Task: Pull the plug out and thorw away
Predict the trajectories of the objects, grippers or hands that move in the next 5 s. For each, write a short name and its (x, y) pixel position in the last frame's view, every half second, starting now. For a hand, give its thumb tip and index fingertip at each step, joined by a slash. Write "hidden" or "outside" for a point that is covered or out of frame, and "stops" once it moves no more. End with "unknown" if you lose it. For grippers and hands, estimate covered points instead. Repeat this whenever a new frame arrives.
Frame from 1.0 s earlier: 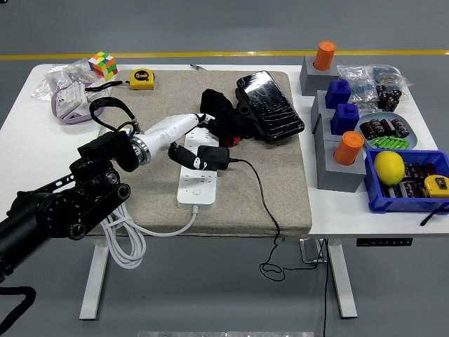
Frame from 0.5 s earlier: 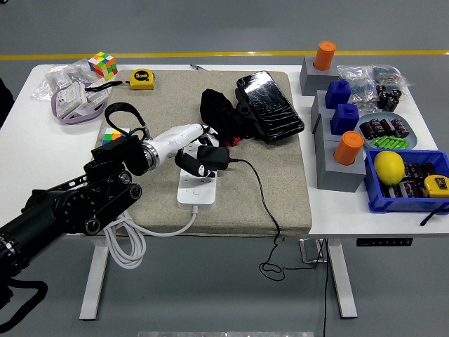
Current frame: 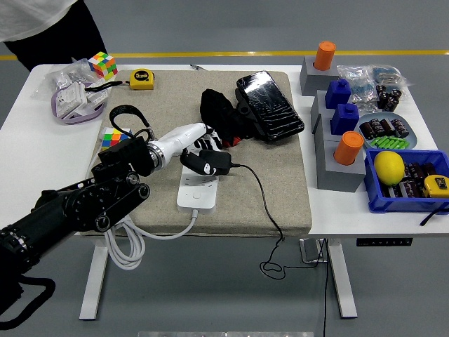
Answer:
black power adapter plug: (215, 162) (222, 153) (252, 172) (249, 189) (252, 194) stops
white and black robot hand: (221, 171)/(217, 139) (229, 161)/(224, 130) (257, 182)/(255, 148) (253, 196)/(253, 159) (240, 188)/(247, 134) (202, 195)/(212, 154) (184, 200)/(198, 181) (184, 204)/(199, 190) (187, 190)/(202, 176) (191, 163)/(203, 147) (185, 166)/(191, 141)
human hand: outside (186, 81)/(191, 99) (196, 116)/(202, 131) (196, 115)/(202, 132) (197, 115)/(202, 133) (197, 115)/(203, 132) (197, 115)/(203, 132) (197, 115)/(203, 132) (162, 70)/(165, 84) (102, 6)/(100, 17) (93, 11)/(86, 25)

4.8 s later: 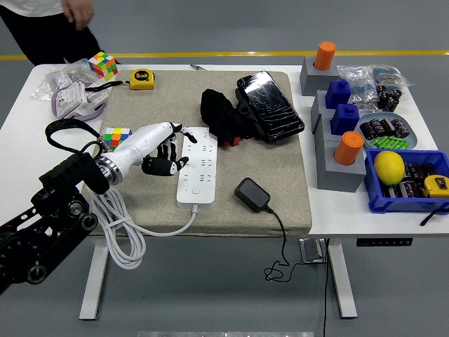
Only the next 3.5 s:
white and black robot hand: (188, 159)/(196, 142) (180, 176)/(183, 139) (181, 183)/(182, 146) (182, 185)/(181, 148) (181, 179)/(179, 142) (178, 175)/(176, 137) (177, 174)/(174, 136) (176, 171)/(173, 133)

